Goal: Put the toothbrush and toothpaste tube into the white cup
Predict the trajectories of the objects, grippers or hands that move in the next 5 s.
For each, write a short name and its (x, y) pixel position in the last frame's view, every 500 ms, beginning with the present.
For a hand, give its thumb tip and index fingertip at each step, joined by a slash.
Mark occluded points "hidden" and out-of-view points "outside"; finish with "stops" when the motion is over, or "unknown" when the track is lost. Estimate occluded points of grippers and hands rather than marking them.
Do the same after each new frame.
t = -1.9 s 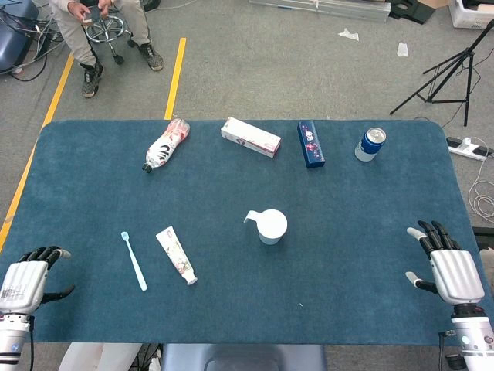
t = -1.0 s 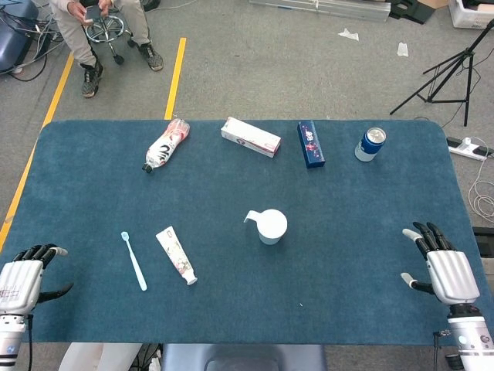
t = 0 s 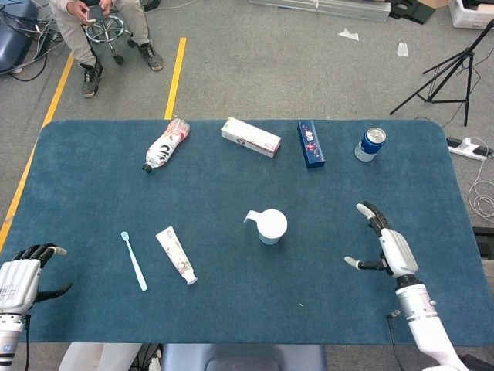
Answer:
right robot hand: (346, 259)/(357, 206) (322, 252)/(335, 202) (309, 259)/(318, 209) (300, 263)/(307, 214) (296, 260)/(304, 212) (293, 259)/(301, 214) (288, 260)/(296, 216) (283, 260)/(290, 217) (277, 261)/(285, 218) (272, 261)/(280, 218) (266, 261)/(275, 217)

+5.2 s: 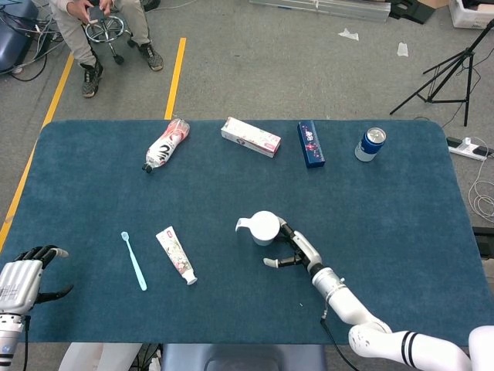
white cup with handle: (262, 227) (257, 229) (249, 228) (242, 227) (234, 227) (228, 227) stops
left robot hand: (73, 285)/(68, 255) (73, 286)/(69, 256) (73, 286)/(69, 256) (72, 286)/(67, 256) (71, 286)/(65, 256) (70, 286)/(64, 257) (69, 286)/(64, 257) (74, 288)/(69, 260) (79, 291)/(75, 262) (89, 292)/(88, 262) (109, 282)/(112, 245)
right robot hand: (264, 260)/(273, 217) (259, 260)/(267, 217) (253, 258)/(259, 216) (246, 257)/(252, 215) (239, 255)/(245, 214) (235, 254)/(240, 213) (232, 254)/(235, 213) (258, 247)/(264, 197) (319, 248)/(324, 190) (386, 265)/(387, 206) (404, 275)/(409, 216)

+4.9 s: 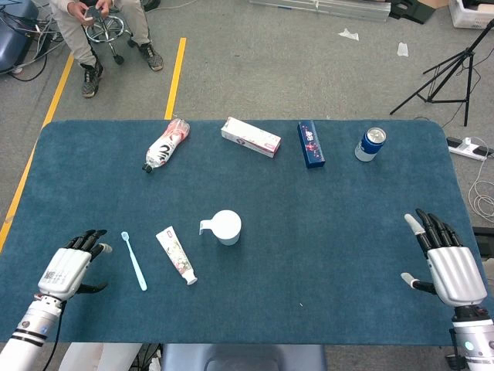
left robot hand: (107, 284)/(110, 250) (120, 275)/(120, 225) (131, 273)/(130, 225) (141, 272)/(141, 224) (144, 273)/(145, 225) (147, 276)/(147, 228) (140, 279)/(142, 230) (130, 275)/(130, 227) (119, 270)/(118, 222) (121, 265)/(118, 219) (132, 264)/(126, 234)
right robot hand: (402, 275)/(406, 216) (411, 275)/(421, 216) stops

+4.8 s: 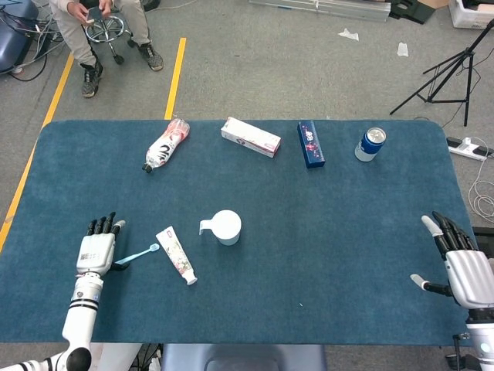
light blue toothbrush: (133, 257) (133, 257) (133, 257) (133, 257) (133, 257) (133, 259) (133, 259) (132, 259) (131, 258) (125, 244) (138, 221)
left robot hand: (129, 264)/(124, 223) (137, 263)/(127, 250) (140, 263)/(132, 252) (135, 257)/(133, 254) (135, 260)/(134, 251) (135, 263)/(134, 257) (134, 263)/(133, 257) (132, 263)/(132, 257) (132, 261)/(130, 256) (125, 249)/(123, 243) (140, 226)/(138, 218)

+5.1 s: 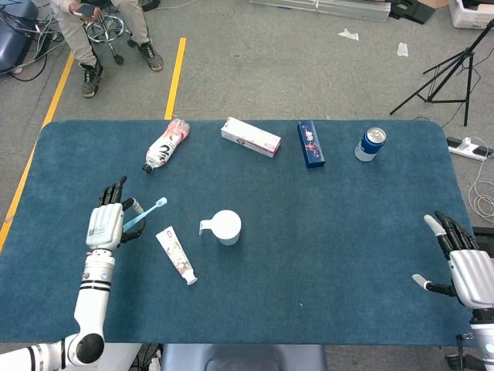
light blue toothbrush: (142, 216) (182, 199) (204, 196) (223, 196) (236, 201) (240, 207) (236, 217) (234, 224) stops
left robot hand: (144, 220)/(142, 213) (186, 202)/(184, 194) (207, 198)/(205, 191) (226, 200)/(225, 193) (238, 204)/(236, 197) (241, 211)/(240, 205) (241, 218)/(239, 211) (238, 220)/(236, 208) (218, 224)/(216, 203) (196, 247)/(190, 202) (197, 262)/(191, 213)

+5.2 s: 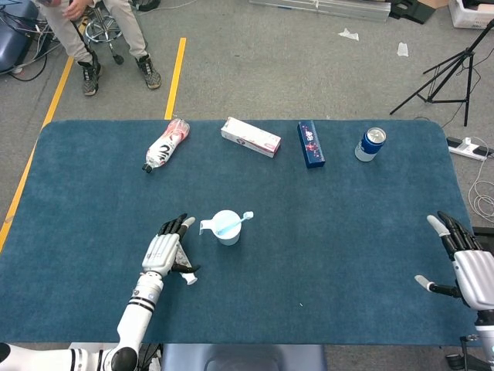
white toothpaste tube: (176, 254) (176, 254) (175, 255) (168, 253) (162, 248) (158, 246) stops
left robot hand: (200, 267)/(194, 219) (201, 271)/(196, 224) (194, 276)/(191, 229) (178, 273)/(173, 226) (159, 268)/(153, 221) (147, 263)/(139, 218) (152, 260)/(144, 222) (162, 258)/(156, 230) (162, 256)/(155, 234) (165, 255)/(158, 236) (166, 254)/(159, 237)

